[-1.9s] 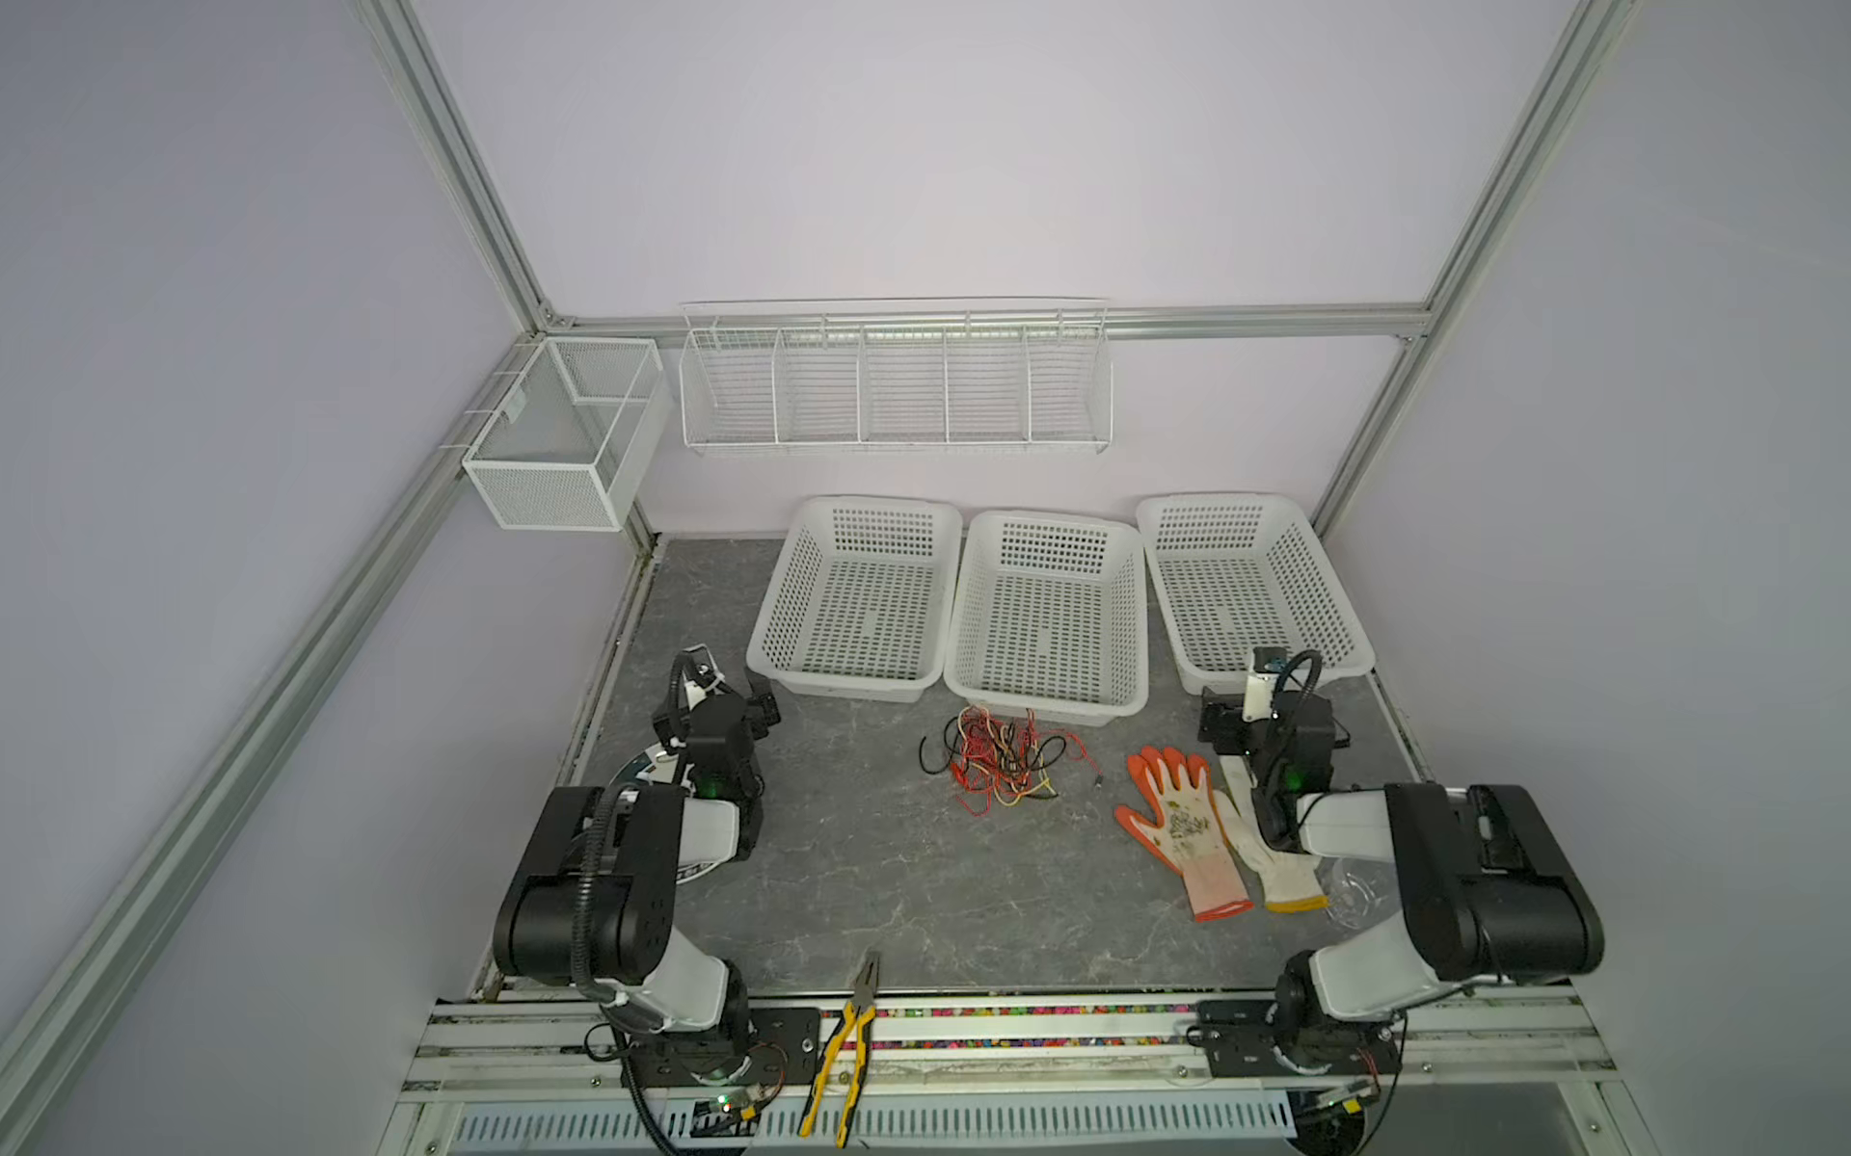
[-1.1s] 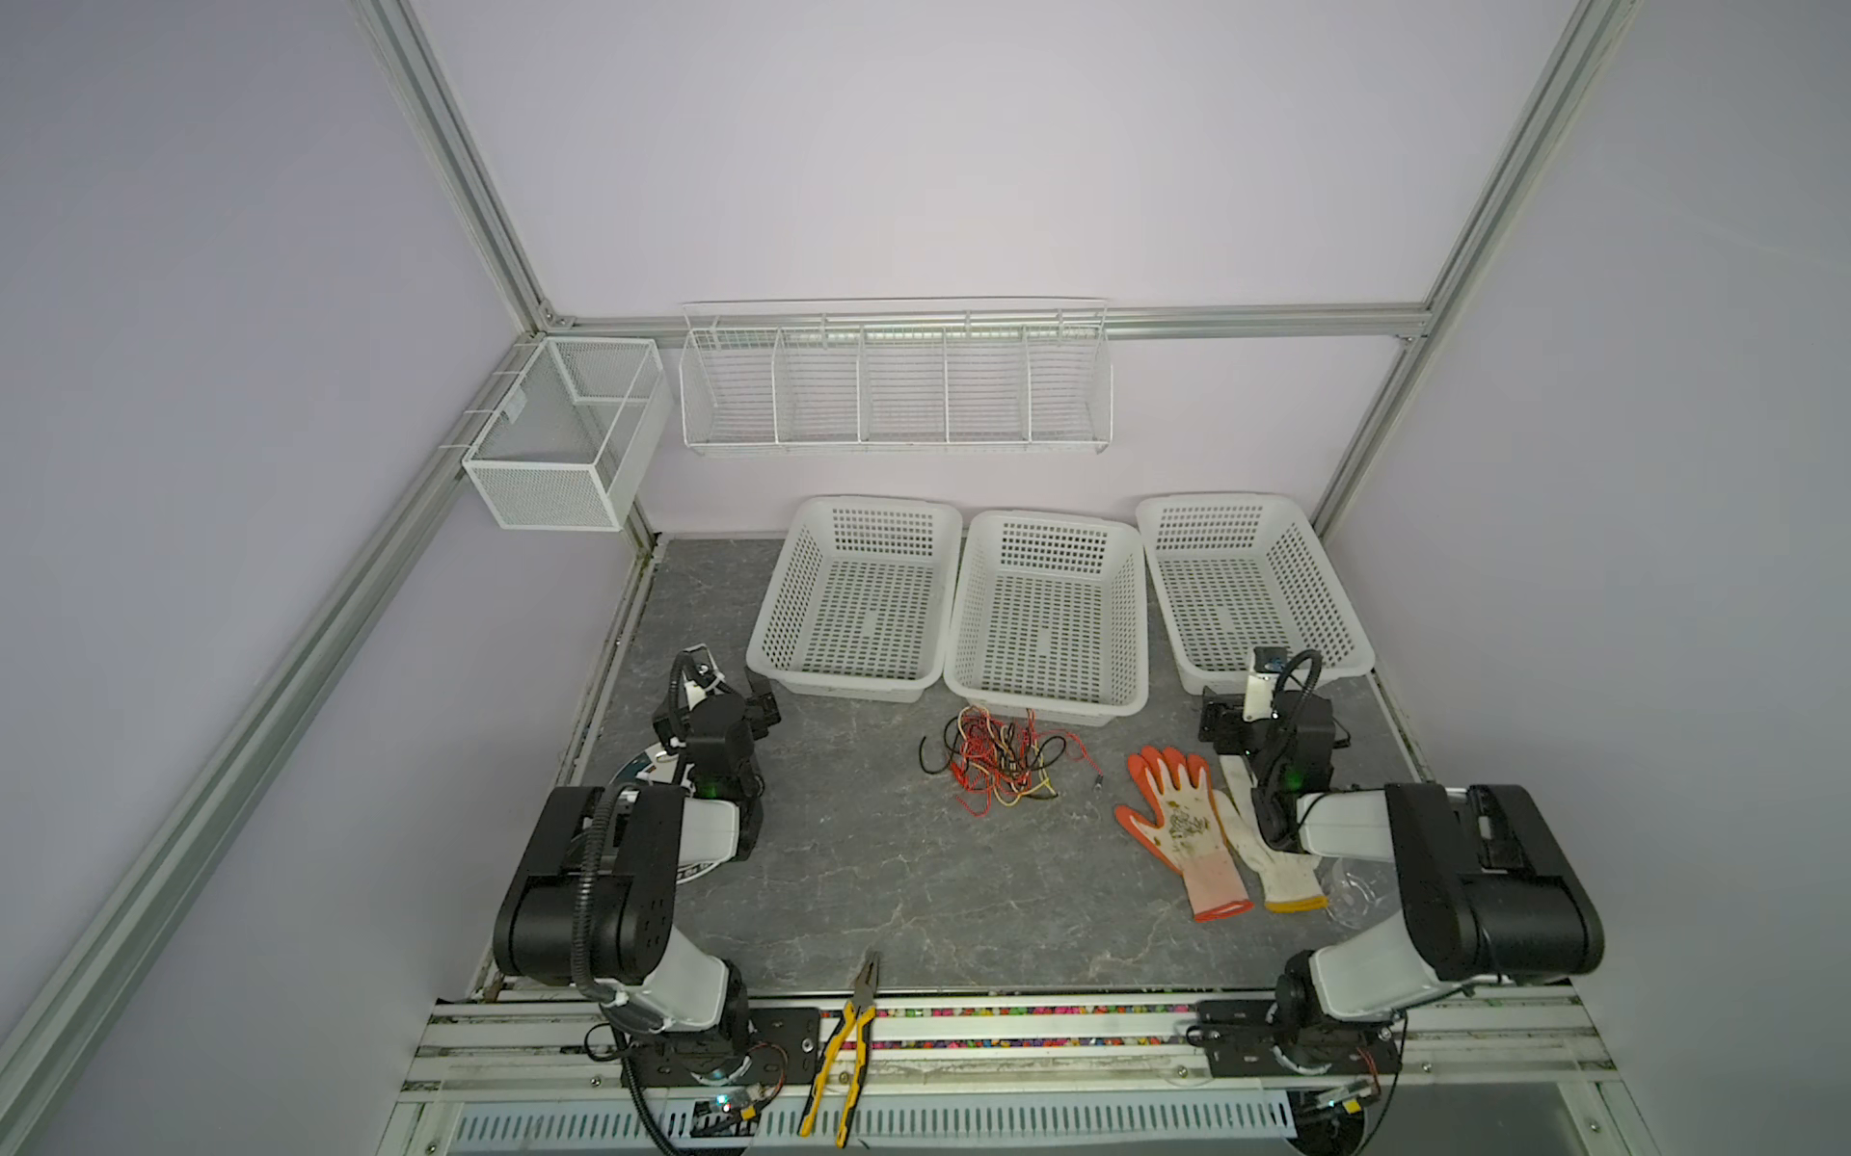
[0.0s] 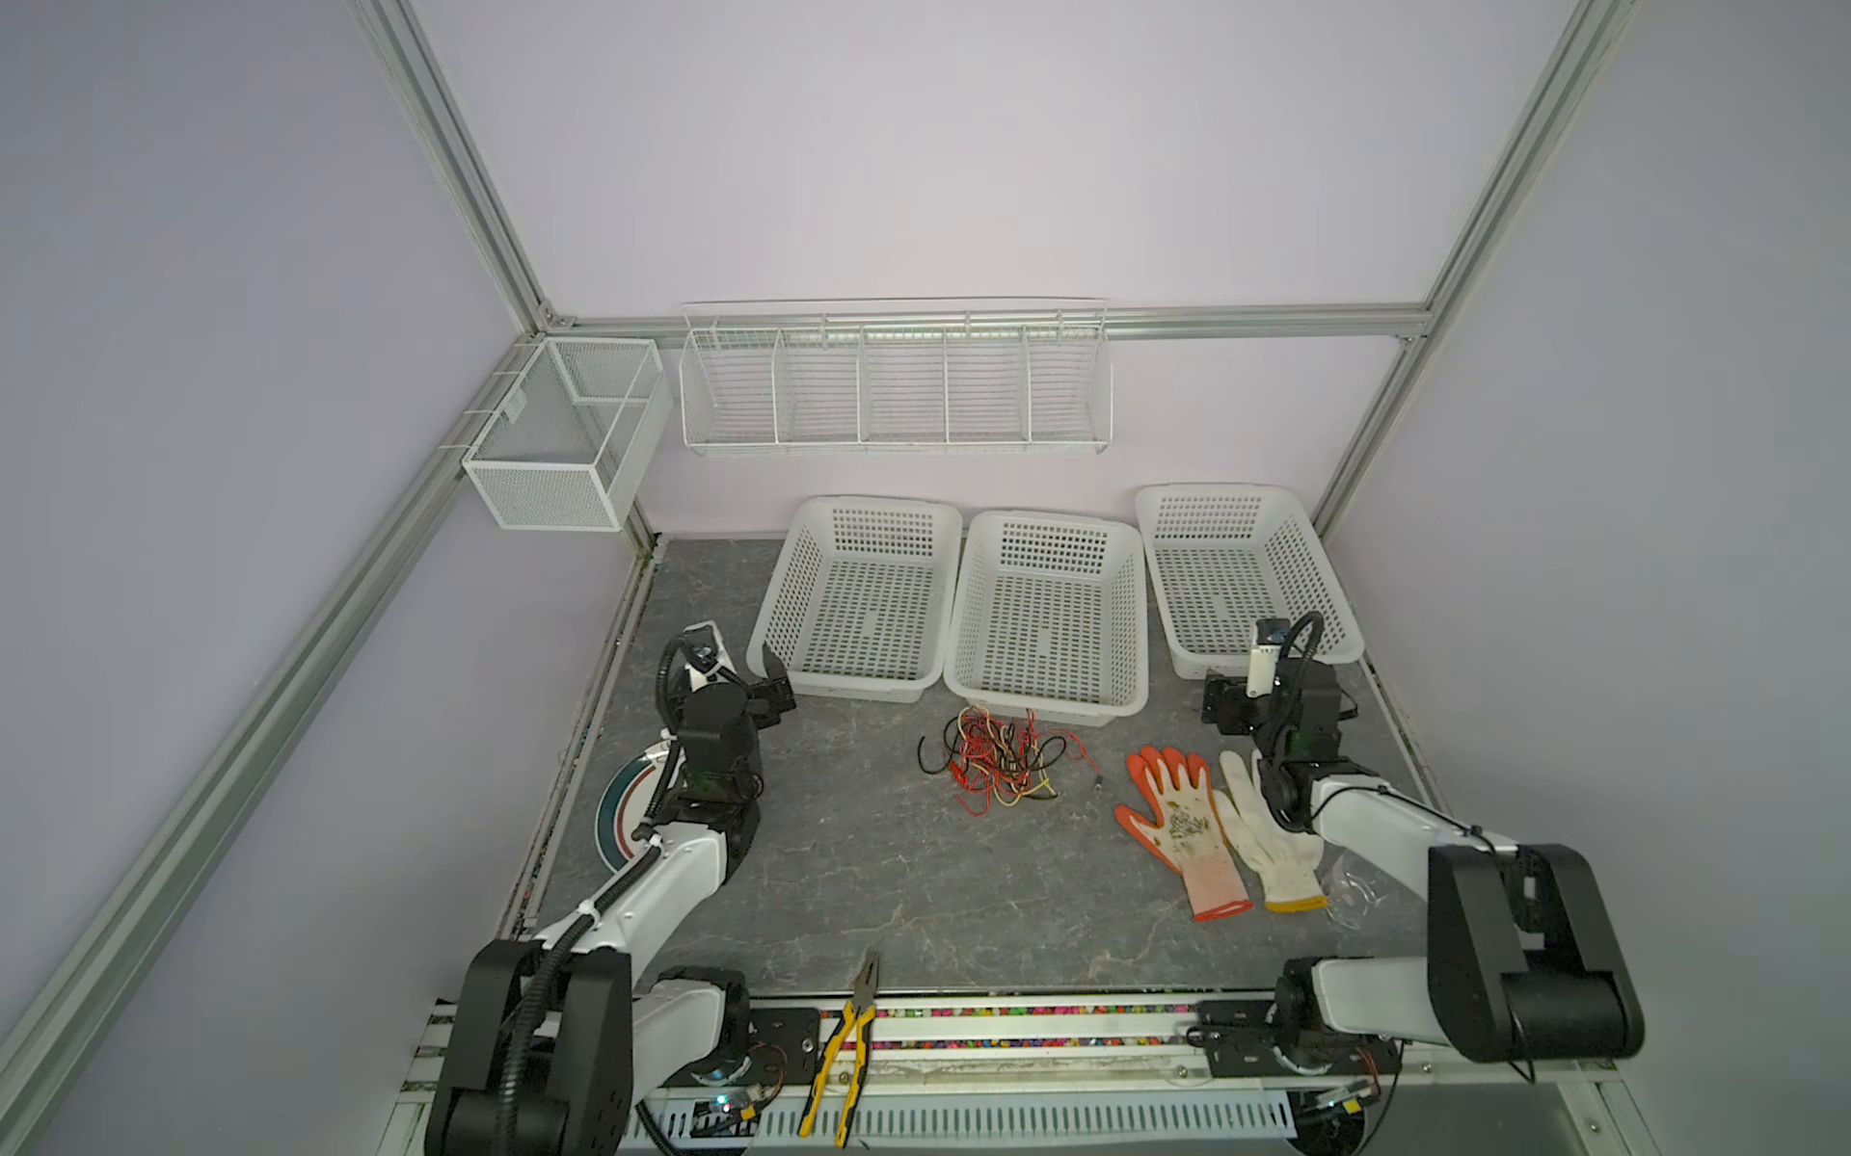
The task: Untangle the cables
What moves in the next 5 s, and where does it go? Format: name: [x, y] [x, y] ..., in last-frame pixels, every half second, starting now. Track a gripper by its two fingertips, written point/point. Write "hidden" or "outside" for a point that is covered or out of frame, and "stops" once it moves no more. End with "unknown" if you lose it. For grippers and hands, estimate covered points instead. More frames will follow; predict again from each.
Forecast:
robot's left gripper: [687, 671]/[765, 651] [796, 678]/[872, 679] [876, 719]/[947, 735] [898, 728]/[964, 742] [928, 719]/[986, 732] [934, 724]/[970, 730] [945, 728]/[947, 729] [930, 731]/[932, 731] stops
robot's right gripper: [1209, 674]/[1273, 675] [1200, 671]/[1268, 670] [1137, 699]/[1208, 684] [1063, 760]/[1118, 728] [1027, 787]/[1072, 756] [1029, 783]/[1052, 768] [1031, 769]/[1032, 768] [1034, 731]/[1036, 730] [1035, 715]/[1037, 713] [1023, 761]/[1032, 751] [998, 761]/[1015, 745]

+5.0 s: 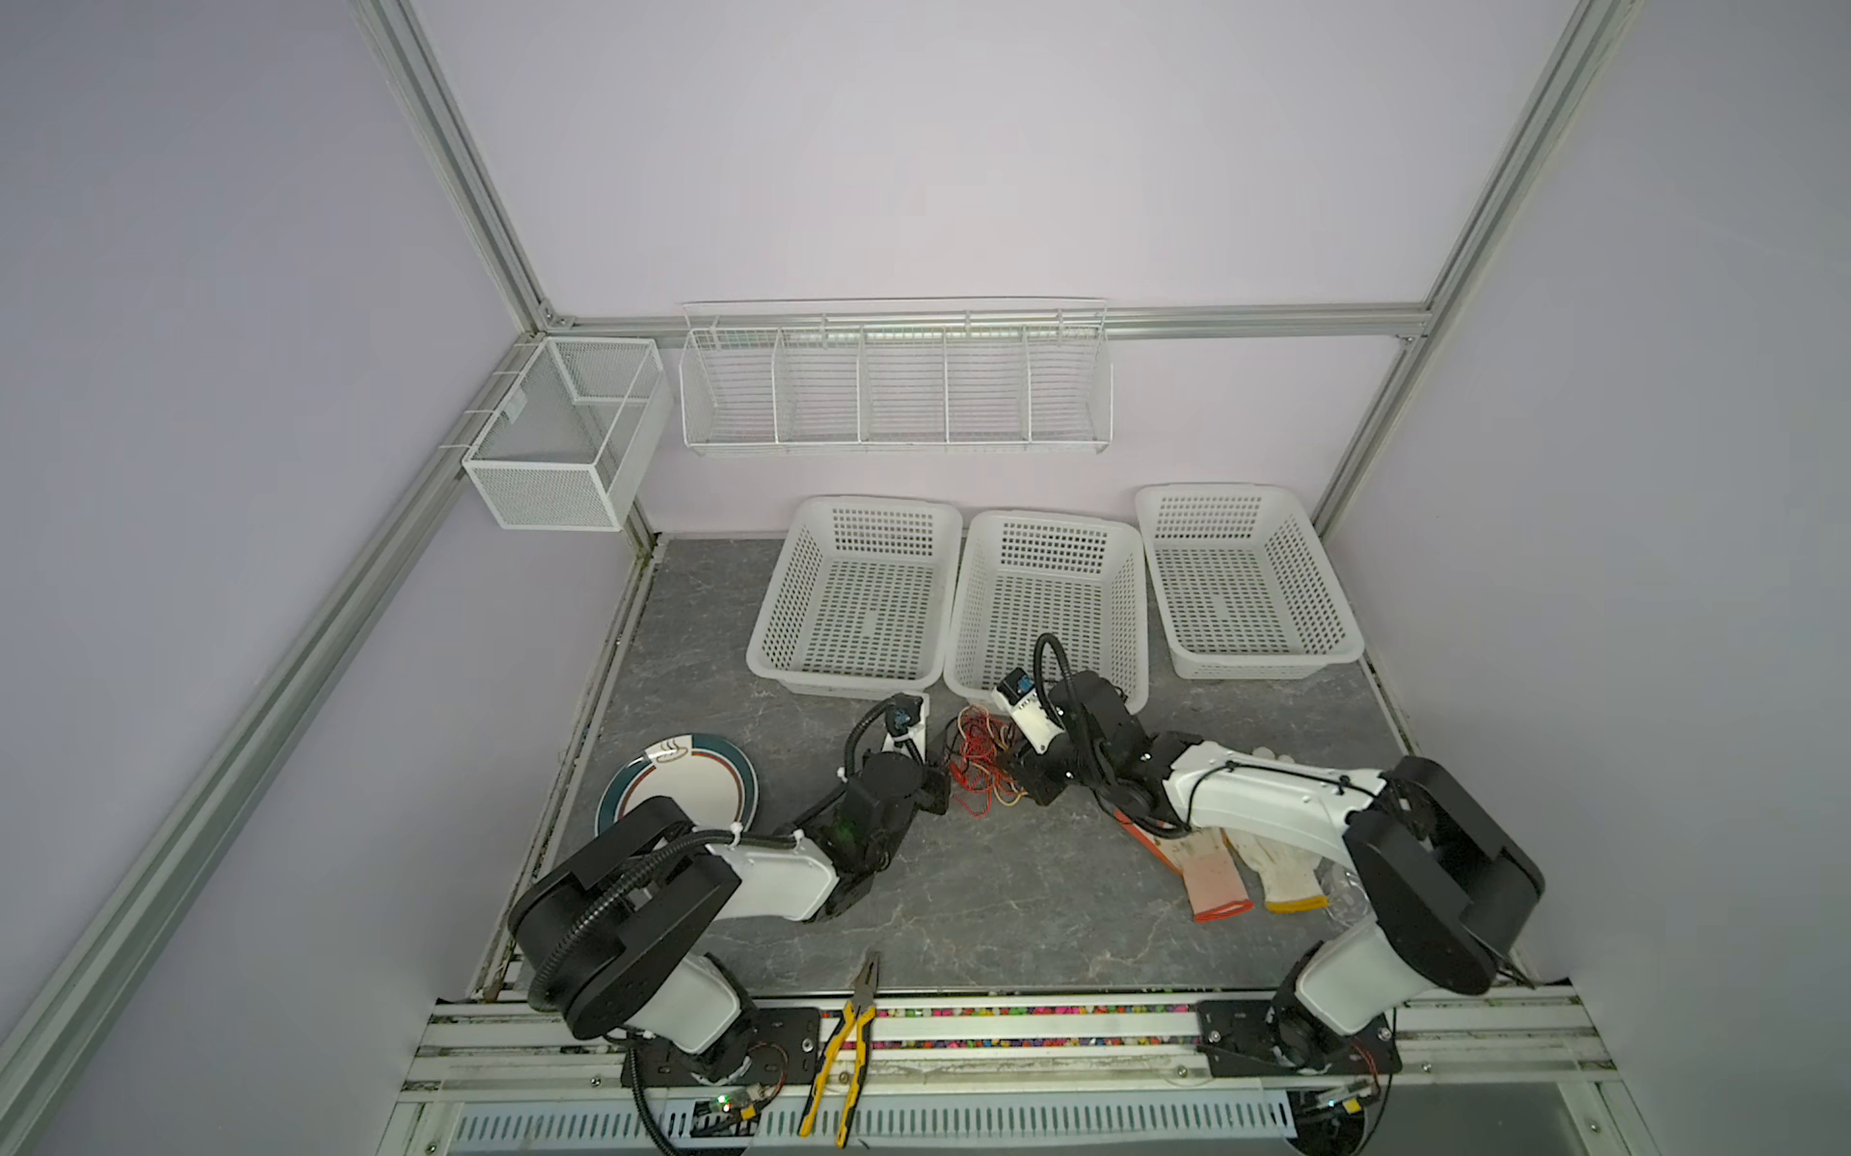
red alligator-clip cable: [986, 751] [1006, 769] [994, 740] [991, 733] [992, 736] [1009, 728] [1036, 712] [1064, 696] [1075, 684] [1042, 681] [1017, 677]
black cable: [1001, 754] [1015, 754] [1007, 725] [1001, 718] [1001, 722] [1015, 725] [1040, 730] [1064, 734] [1054, 725] [1012, 731] [995, 714]
black cable: [972, 751] [986, 766] [978, 741] [977, 736] [978, 739] [966, 743] [946, 749] [925, 754] [903, 768] stops
long red cable: [980, 760] [1006, 783] [992, 754] [986, 747] [988, 750] [975, 750] [952, 748] [928, 746] [909, 755] stops
yellow cable: [983, 757] [1004, 772] [989, 743] [983, 736] [983, 737] [972, 734] [953, 730] [934, 725] stops
yellow cable: [995, 769] [1015, 783] [999, 754] [992, 743] [990, 743] [976, 741] [954, 737] [931, 734] stops
robot's left gripper: [926, 732]/[945, 737] [908, 725]/[962, 738] [903, 697]/[962, 717] [920, 709]/[973, 735] [957, 721]/[959, 721] [931, 721]/[933, 721] [889, 726]/[891, 726] [872, 729]/[874, 729] [870, 738]/[872, 738] [893, 735]/[906, 739] [872, 716]/[945, 742]
robot's right gripper: [998, 761]/[1015, 745] [992, 724]/[994, 723] [1000, 673]/[1001, 672] [993, 684]/[994, 683] [989, 687]/[990, 686] [1023, 662]/[1025, 660] [1135, 642]/[1137, 641] [1217, 648]/[1219, 647] [1169, 639]/[1172, 638] [1081, 625]/[1083, 624] [1055, 625]/[1057, 624]

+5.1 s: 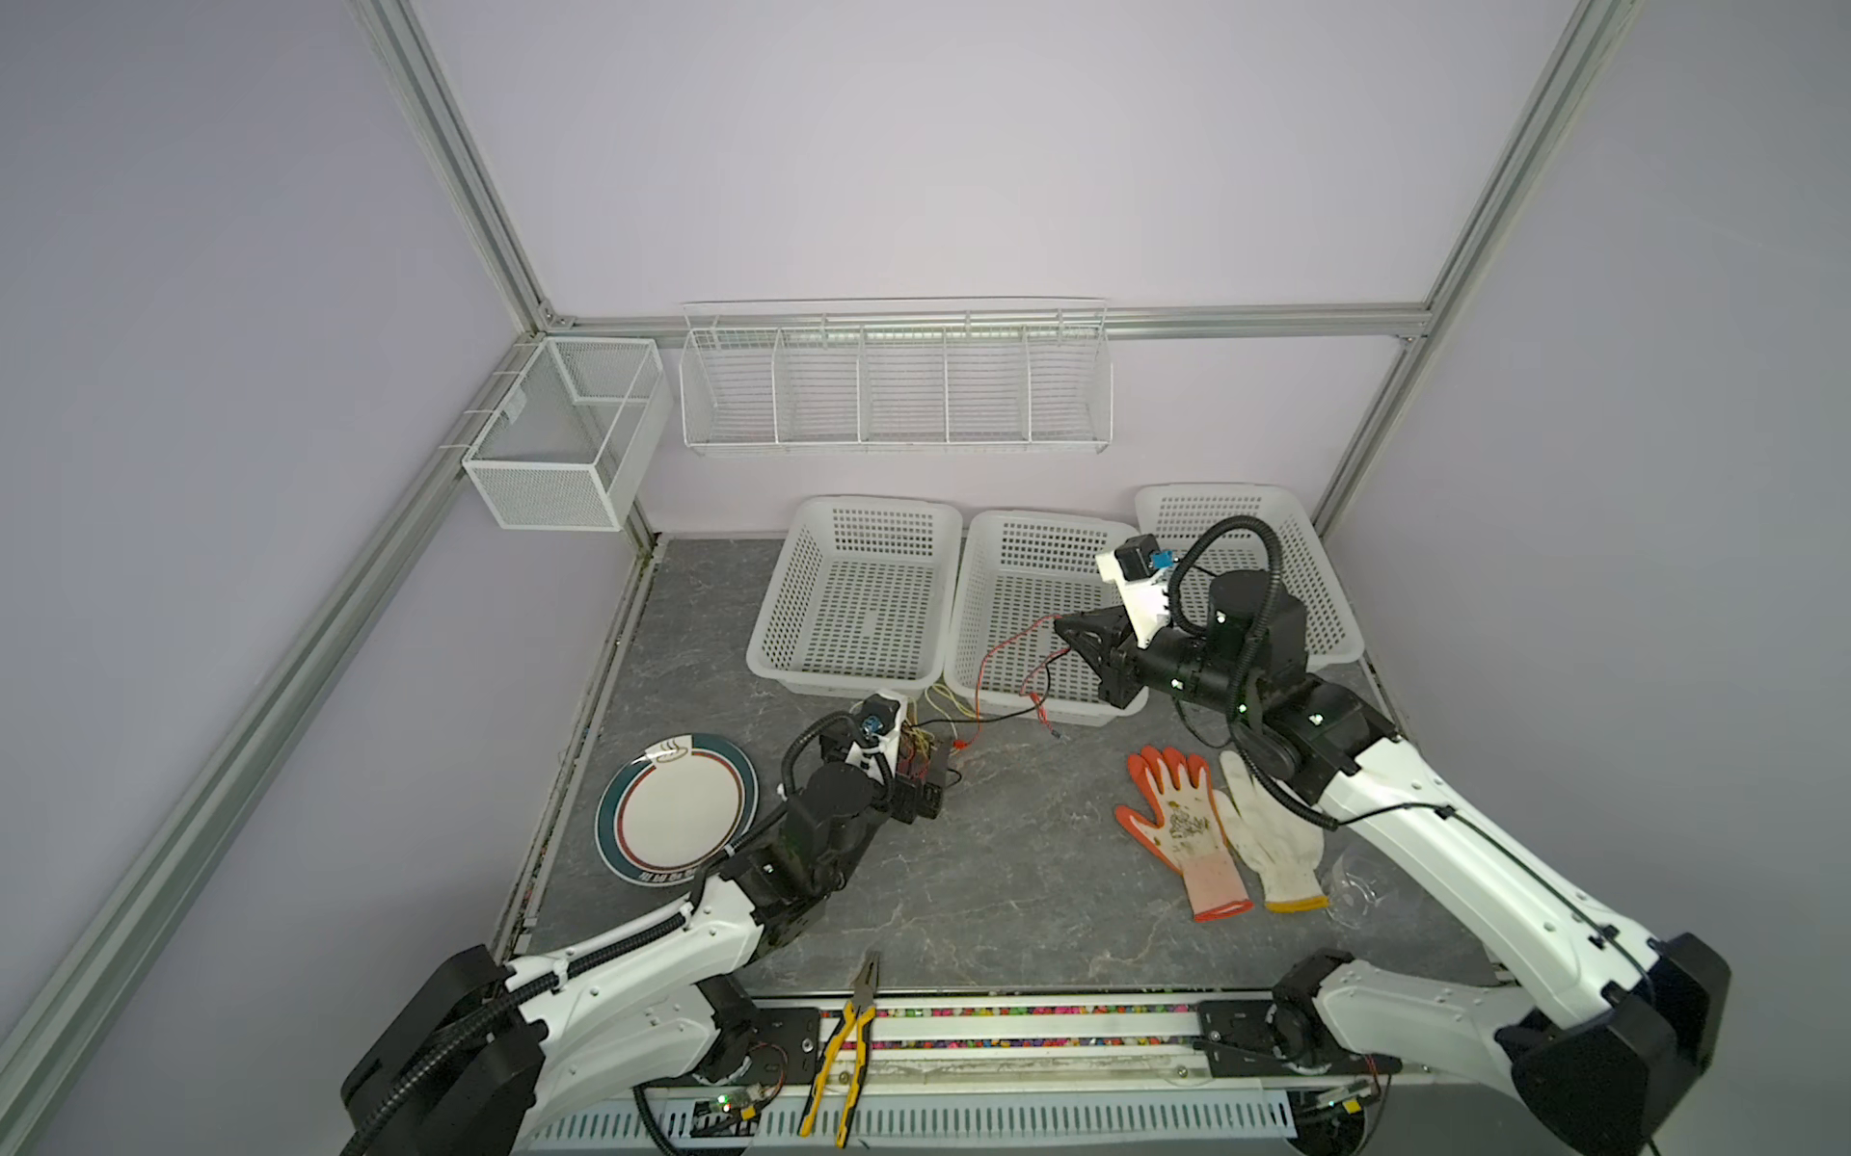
red alligator-clip cable: [1012, 676] [1015, 685] [1015, 708] [1015, 687] [1015, 667] [1019, 638] [1040, 579] [1043, 584] [1042, 607] stops
black cable: [992, 711] [995, 714] [983, 740] [983, 748] [983, 756] stops
robot's left gripper: [874, 713]/[947, 741] [896, 699]/[967, 730] [954, 665]/[1002, 691] [987, 666]/[989, 667] [975, 629]/[977, 630] [985, 566]/[988, 566] [1009, 487]/[1011, 487] [1025, 552]/[1028, 552] [989, 556]/[1057, 572] [934, 562]/[1009, 575] [865, 637]/[943, 644]
robot's right gripper: [1055, 624]/[1056, 623] [1049, 634]/[1050, 632] [1042, 660]/[1043, 659] [1042, 679]/[1044, 677] [1050, 723]/[1072, 706] [1077, 714]/[1119, 699] [1104, 717]/[1151, 706] [1104, 715]/[1152, 703] [1066, 728]/[1106, 709] [987, 743]/[1017, 716] [958, 763]/[980, 742]

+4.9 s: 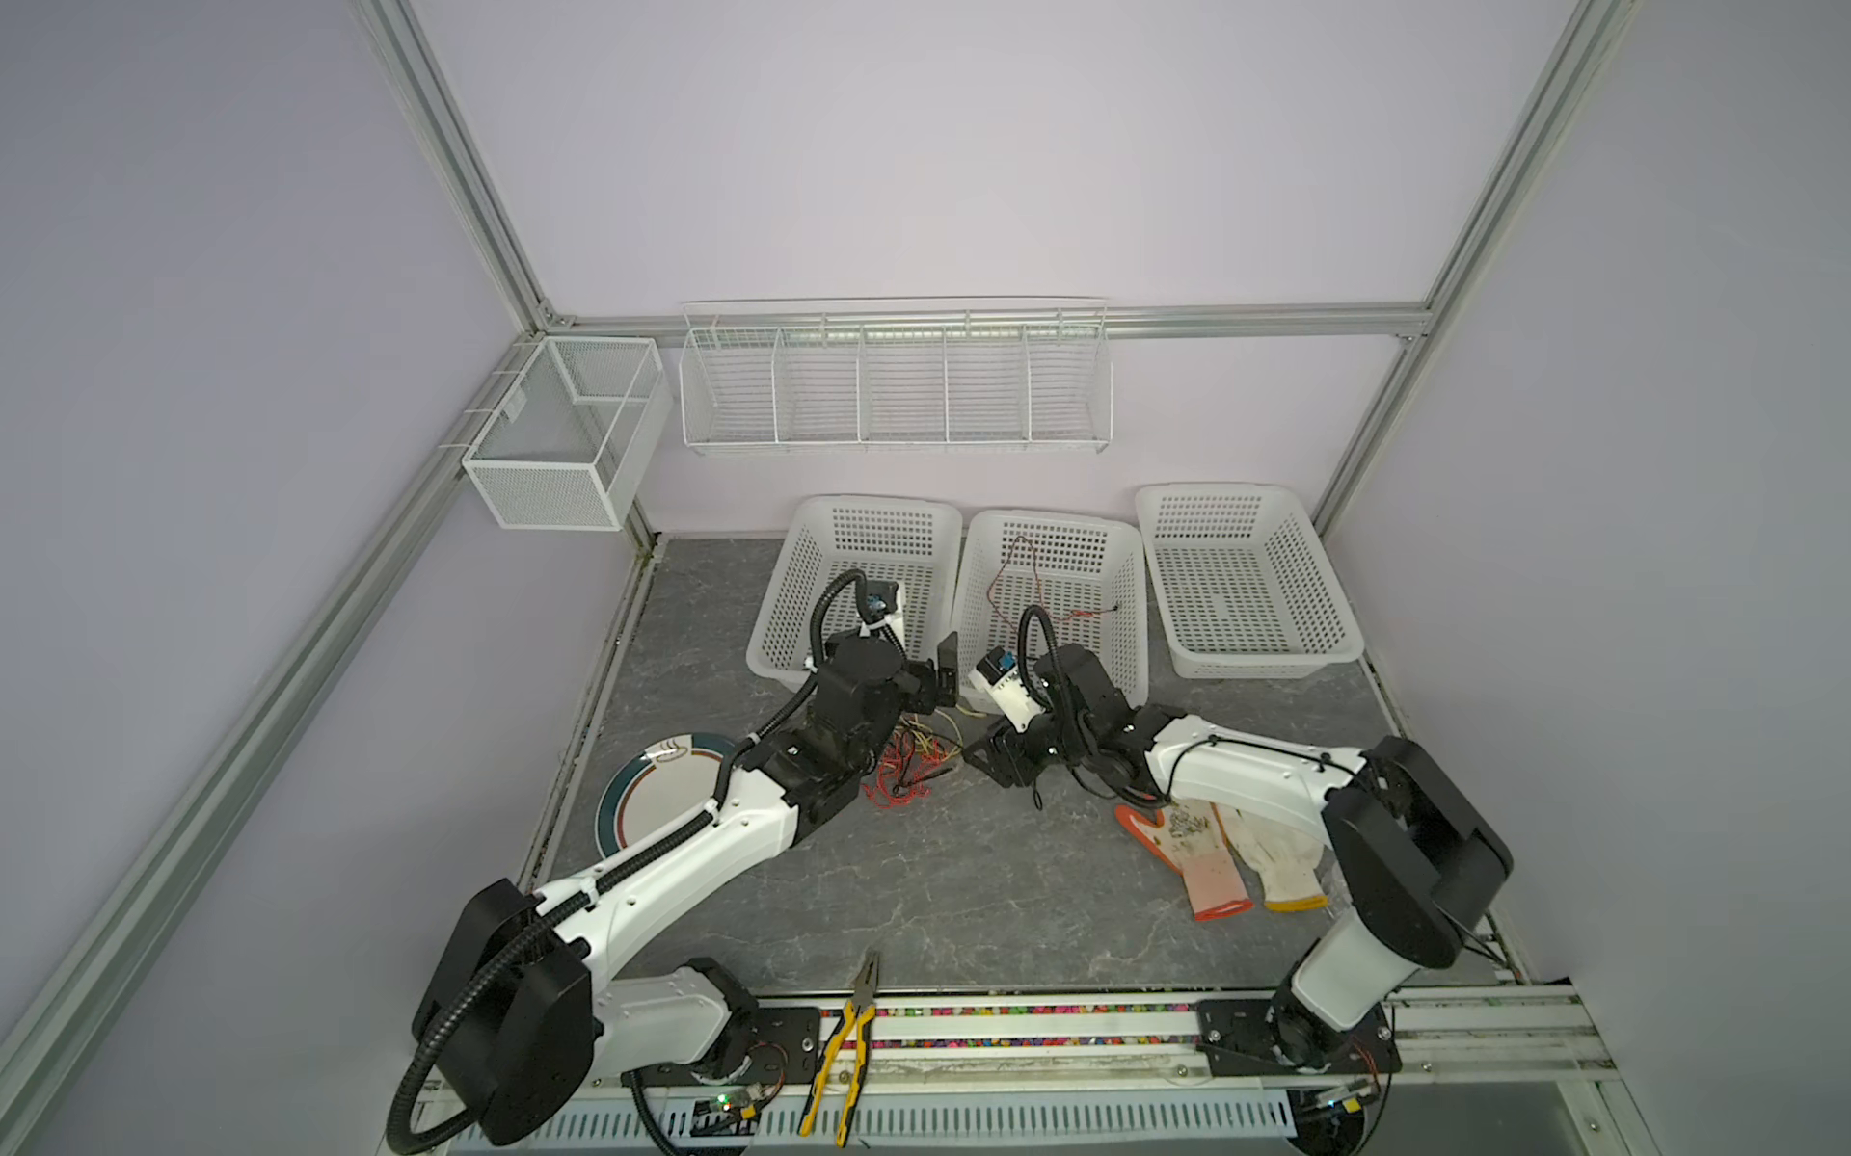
black cable: [978, 763] [972, 760] [995, 725] [997, 717] [1000, 709] [1008, 698] [1031, 686] [1093, 676] [1118, 685] [1148, 691] [1195, 680]
black cable: [905, 760] [908, 763] [975, 789] [976, 778] [977, 767] [976, 760] [976, 749] [980, 705] [982, 709] [960, 711] [927, 721]
long red cable: [899, 766] [902, 772] [972, 789] [977, 781] [981, 772] [976, 760] [970, 743] [992, 714] [1011, 720] [993, 727] [948, 736]
yellow cable: [931, 728] [928, 740] [960, 763] [964, 758] [967, 753] [963, 744] [954, 730] [952, 711] [949, 713] [928, 712] [898, 712]
yellow cable: [914, 751] [917, 757] [963, 775] [968, 770] [973, 765] [969, 757] [961, 745] [966, 728] [962, 734] [939, 736] [908, 732]
robot's left gripper: [875, 629]/[953, 638] [835, 657]/[914, 658] [828, 655]/[909, 658] [875, 685]/[947, 709] [906, 701]/[967, 737] [939, 718]/[967, 735] [921, 719]/[923, 720] [881, 718]/[883, 718] [865, 725]/[867, 725] [825, 718]/[827, 719] [814, 720]/[817, 720]
robot's right gripper: [963, 757]/[988, 734] [960, 749]/[961, 748] [981, 671]/[983, 669] [989, 651]/[991, 649] [992, 647]/[994, 645] [1001, 639]/[1003, 637] [1067, 639]/[1069, 638] [1207, 645]/[1210, 645] [1278, 663]/[1281, 663] [1304, 676]/[1307, 676] [1336, 668]/[1339, 669]

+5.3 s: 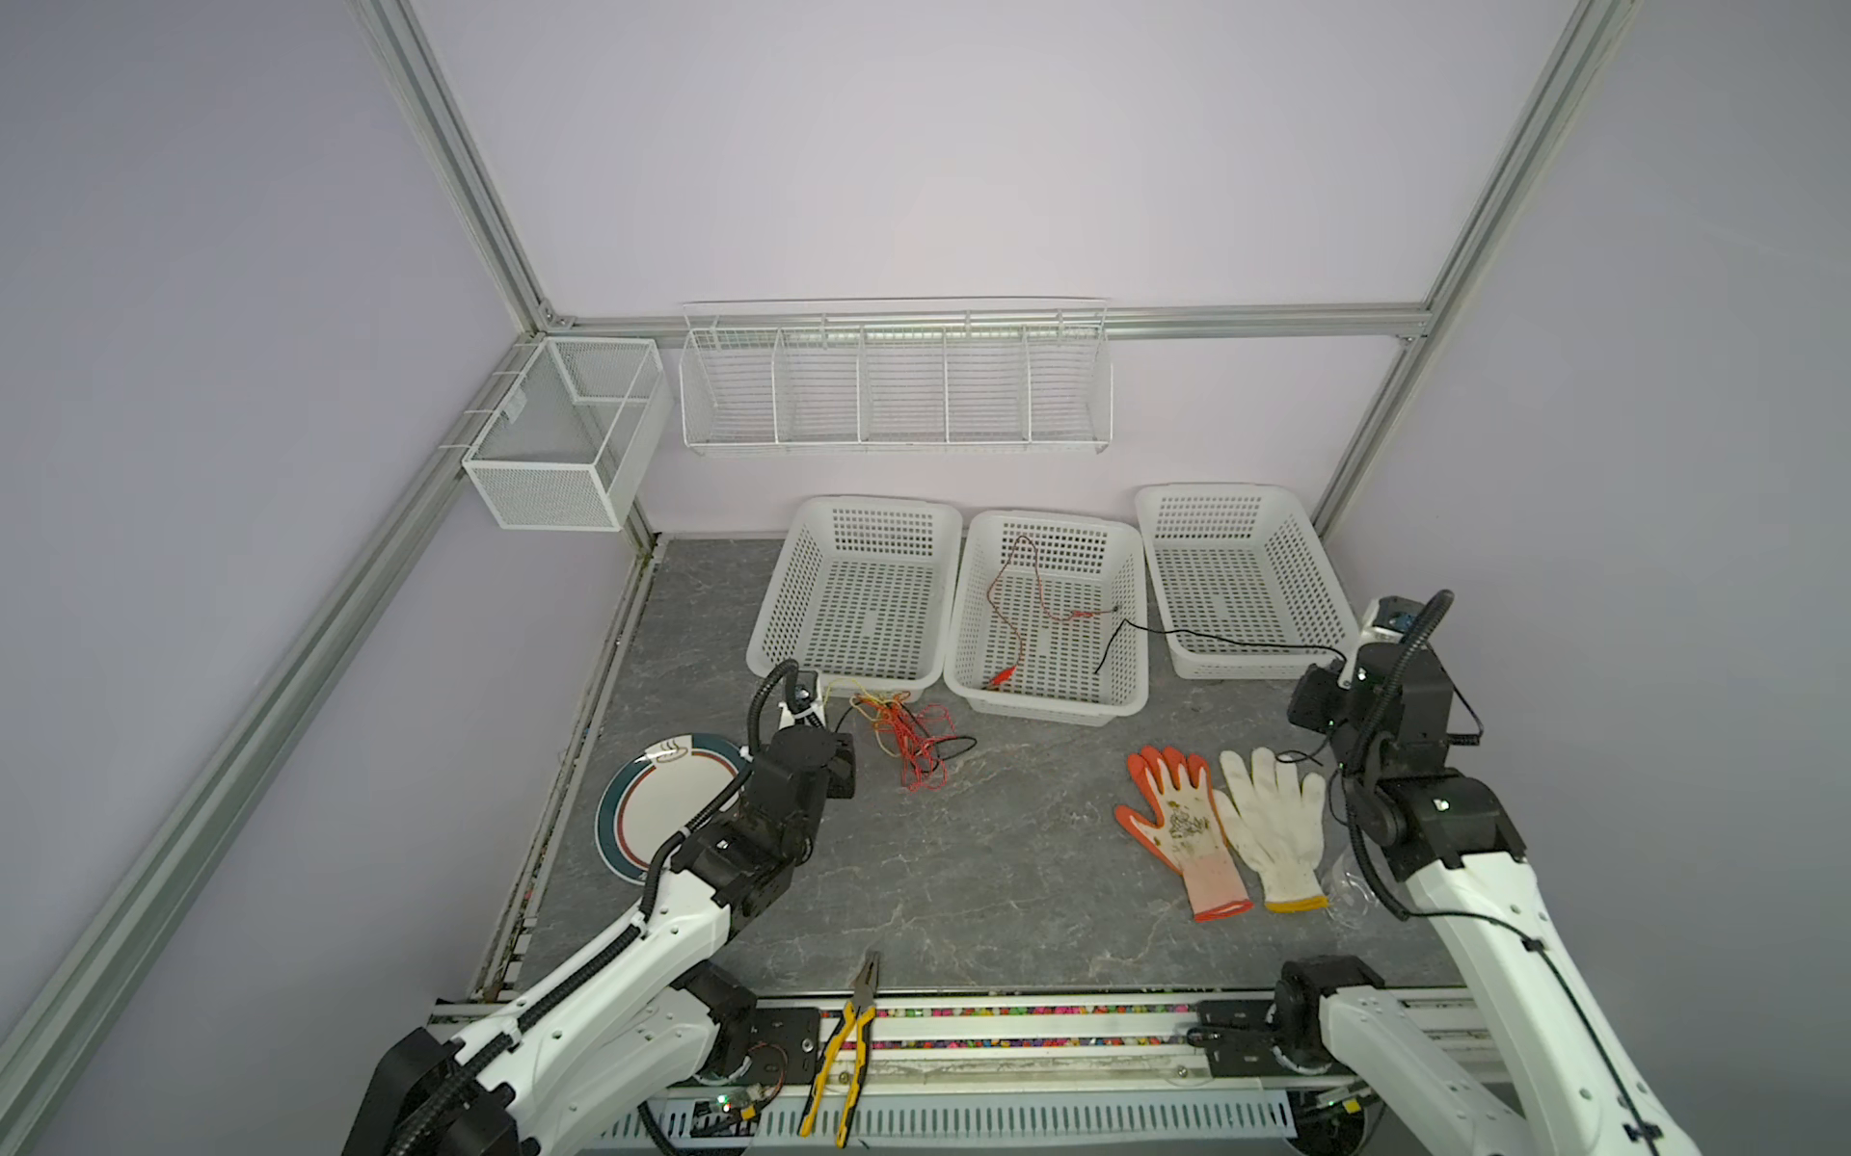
black cable: [1235, 659] [1248, 583] [1263, 547] [1255, 572] [1220, 588] [1209, 595] [1205, 608] stops
black cable: [911, 737] [936, 742] [954, 746] [959, 746] [962, 747] [965, 750] [966, 751] [968, 751] [976, 757] stops
long red cable: [917, 743] [944, 746] [963, 750] [967, 751] [970, 753] [974, 756] [975, 757] [976, 757] [985, 762] [997, 771] [999, 767]
yellow cable: [882, 714] [909, 716] [925, 717] [927, 716] [930, 714] [933, 712] stops
yellow cable: [894, 728] [917, 728] [931, 728] [932, 728] [934, 728] [936, 730] [937, 733] [939, 736] [944, 739] stops
robot's left gripper: [821, 720]/[823, 720] [872, 716]/[874, 716] [886, 713]/[888, 713] [891, 714]/[893, 715] [893, 716]/[894, 716] [902, 719]/[903, 720] [906, 722]/[908, 723] [908, 722]/[910, 723] stops
robot's right gripper: [1334, 664]/[1337, 665] [1318, 535]/[1321, 535] [1346, 457]/[1349, 458] [1299, 521]/[1301, 521] [1268, 545]/[1270, 546] [1230, 567]/[1245, 570] [1215, 573]/[1264, 581] [1221, 597]/[1275, 613] [1103, 645]/[1147, 631] [999, 712]/[1023, 687] [960, 728]/[976, 709]

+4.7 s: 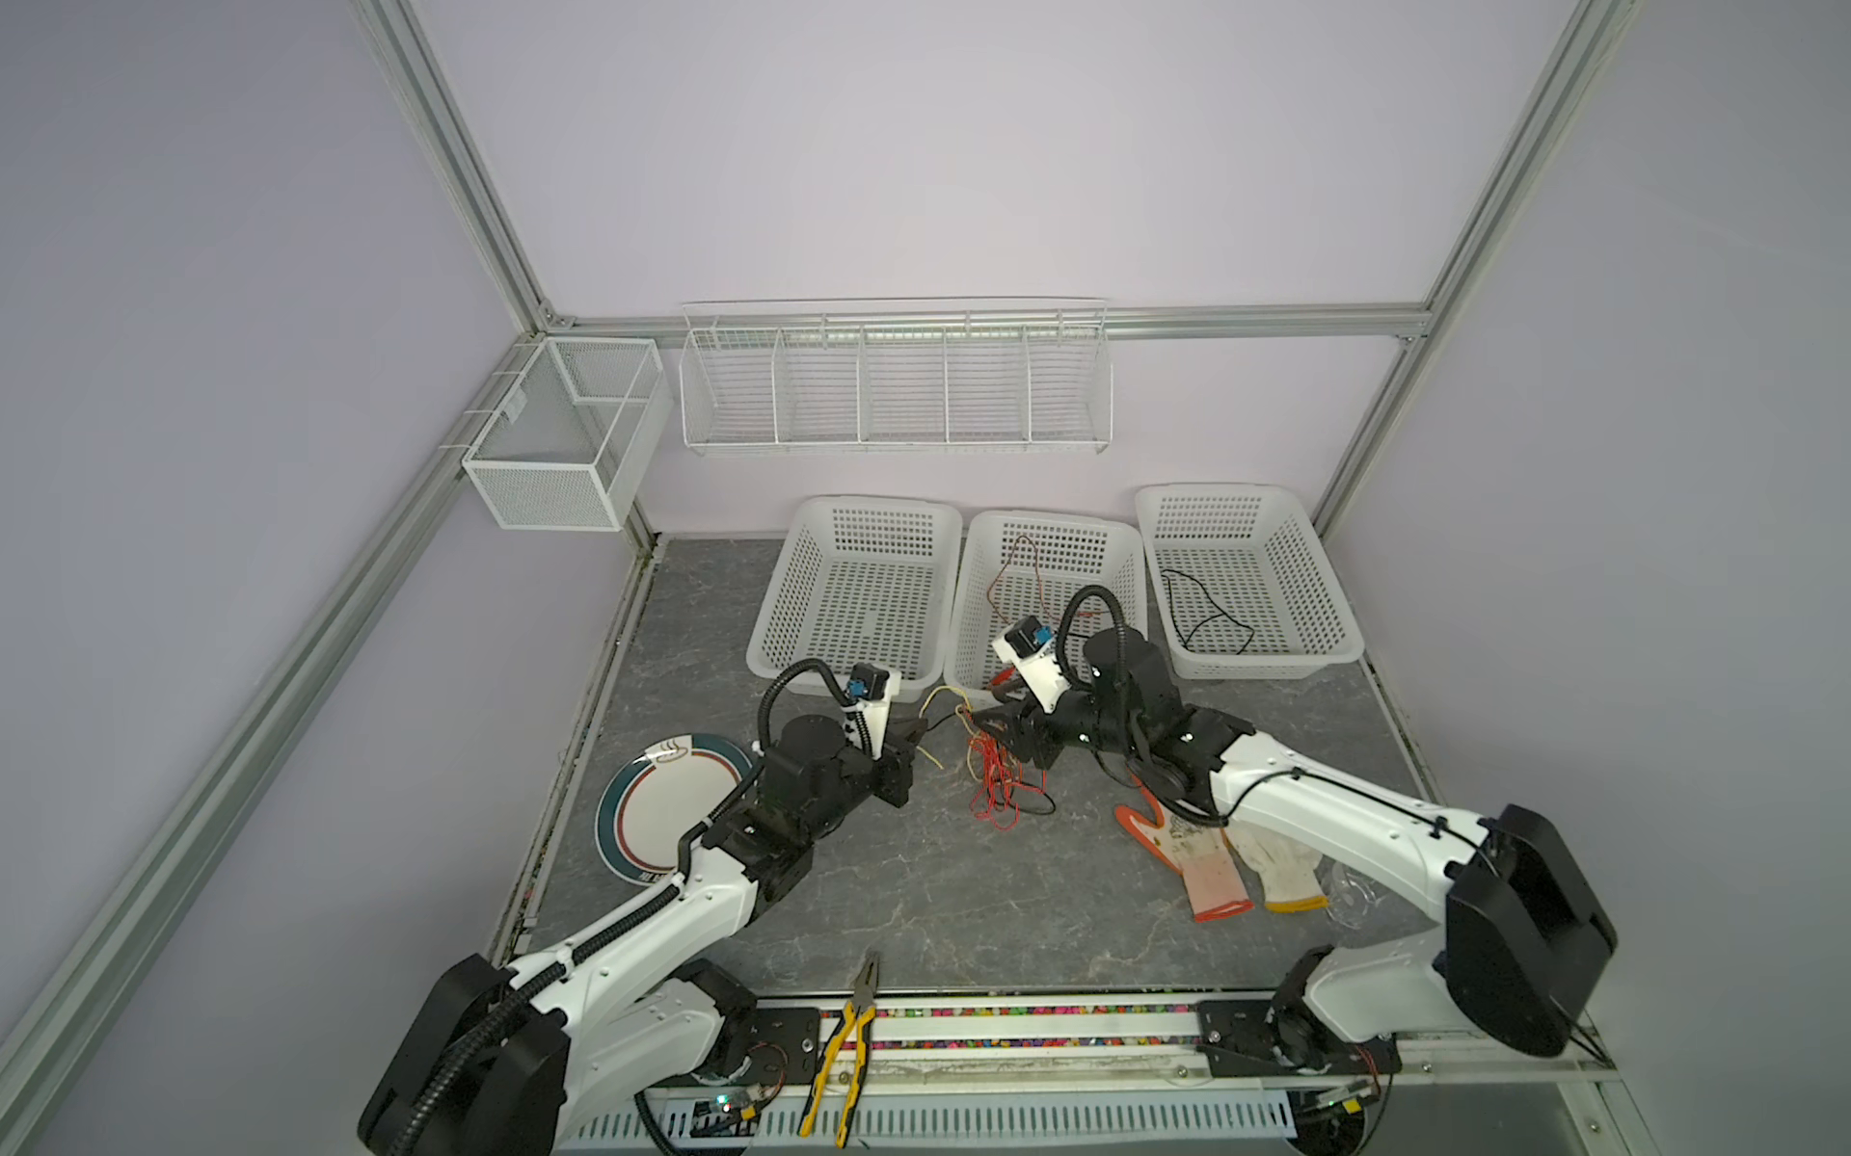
black cable: [989, 766] [985, 757] [968, 745] [925, 743] [976, 786] [995, 822] [943, 845] [954, 838] [976, 843] stops
long red cable: [998, 772] [1000, 764] [1001, 754] [1004, 740] [1024, 742] [1037, 749] [1015, 793] [1030, 801] [1046, 803] stops
yellow cable: [949, 714] [947, 714] [934, 707] [885, 694] [883, 688] [884, 677] [922, 692] [950, 694] [960, 699] [960, 699] [941, 667]
yellow cable: [952, 743] [952, 745] [943, 743] [911, 749] [902, 767] stops
robot's left gripper: [922, 723]/[924, 723] [920, 717]/[921, 718] [878, 701]/[880, 702] [799, 672]/[801, 671] [744, 674]/[746, 673] [755, 657]/[757, 656] [856, 651]/[858, 651] [871, 647]/[873, 647] [883, 645]/[886, 646] [881, 645]/[883, 646] [863, 621]/[865, 622]
robot's right gripper: [973, 718]/[993, 695] [969, 728]/[972, 725] [1004, 737]/[1006, 736] [1074, 741]/[1076, 741] [1116, 746]/[1118, 745] [1134, 747]/[1136, 747] [1060, 769]/[1074, 761] [1031, 745]/[1060, 722] [1006, 736]/[1036, 709] [1005, 734]/[1031, 709] [1020, 771]/[1046, 748]

